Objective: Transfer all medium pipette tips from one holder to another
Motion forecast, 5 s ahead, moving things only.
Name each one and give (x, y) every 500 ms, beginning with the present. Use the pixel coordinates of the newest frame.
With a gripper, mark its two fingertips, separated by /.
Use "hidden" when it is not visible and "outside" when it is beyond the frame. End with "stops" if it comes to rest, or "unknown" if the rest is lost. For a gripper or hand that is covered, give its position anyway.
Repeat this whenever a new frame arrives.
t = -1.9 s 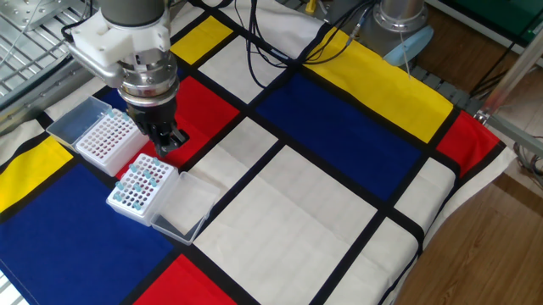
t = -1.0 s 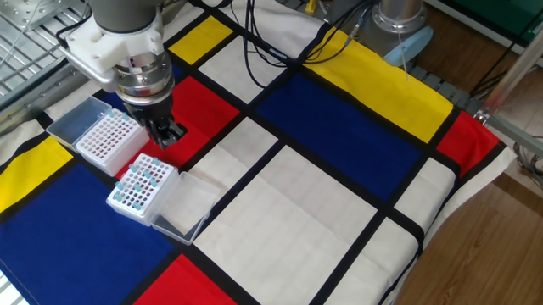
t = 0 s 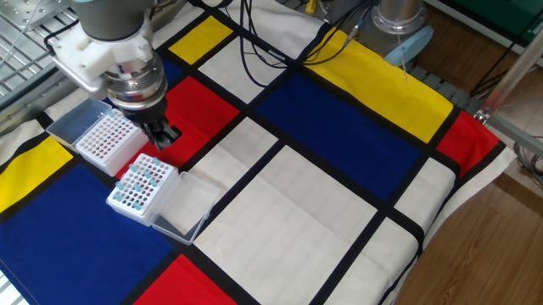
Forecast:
black robot gripper: (157, 150)/(168, 144) (153, 156)/(164, 150) (149, 163)/(160, 157) (146, 167)/(157, 161) (149, 169)/(160, 163) (151, 169)/(162, 163) (152, 168)/(163, 162) stops

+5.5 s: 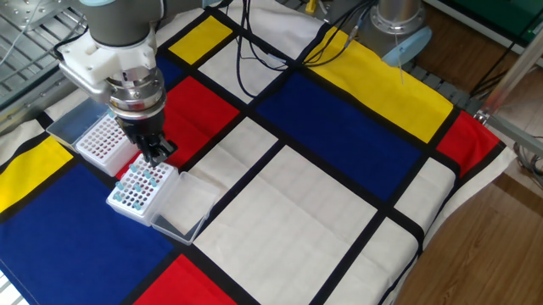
blue pipette tip: (156, 164) (154, 165) (152, 168) (149, 168) (142, 160) (133, 145) (119, 124) (114, 115) (118, 115) (122, 114) (126, 114)
black robot gripper: (154, 165)/(160, 162) (152, 166)/(157, 163) (148, 167)/(154, 164) (143, 166)/(149, 163) (135, 157)/(141, 154) (125, 140)/(131, 137) (111, 121)/(117, 117) (107, 112)/(113, 108) (112, 111)/(118, 108) (116, 111)/(122, 108) (120, 111)/(126, 108)

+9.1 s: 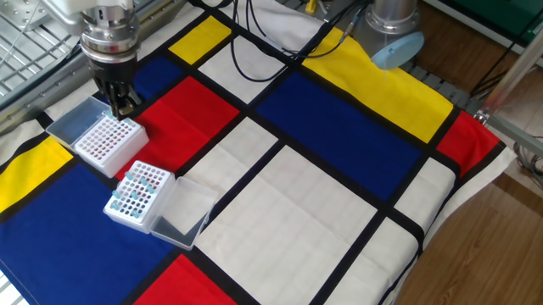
black robot gripper: (120, 119)/(126, 115) (122, 118)/(131, 113) (124, 117)/(135, 112) (125, 115)/(137, 109) (120, 111)/(131, 104) (125, 103)/(135, 97) (125, 104)/(135, 99) (121, 113)/(131, 108) (118, 126)/(128, 121) (120, 141)/(130, 136) (121, 156)/(132, 150)

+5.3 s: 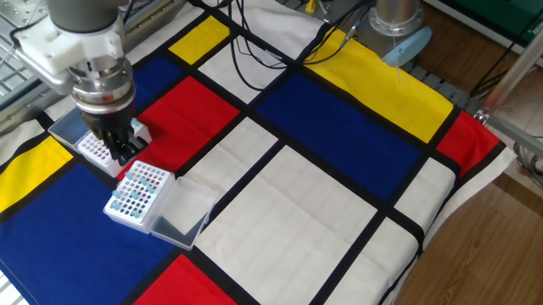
black robot gripper: (121, 165)/(132, 158) (118, 172)/(129, 166) (116, 175)/(127, 169) (114, 177)/(126, 170) (113, 176)/(125, 169) (120, 175)/(130, 169) (122, 175)/(132, 169) (123, 177)/(133, 171) (127, 178)/(135, 173) stops

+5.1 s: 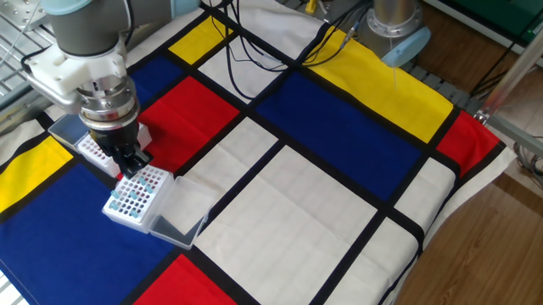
blue pipette tip: (131, 178) (129, 178) (126, 178) (119, 173) (109, 159) (100, 144) (91, 129) (89, 121) (94, 119) (99, 116) (101, 115)
black robot gripper: (128, 178)/(134, 175) (126, 177)/(132, 173) (121, 175)/(127, 172) (112, 169)/(118, 165) (103, 155)/(109, 152) (94, 140)/(100, 137) (84, 125)/(90, 121) (83, 117)/(89, 114) (89, 114)/(95, 111) (93, 111)/(99, 108) (95, 110)/(101, 107)

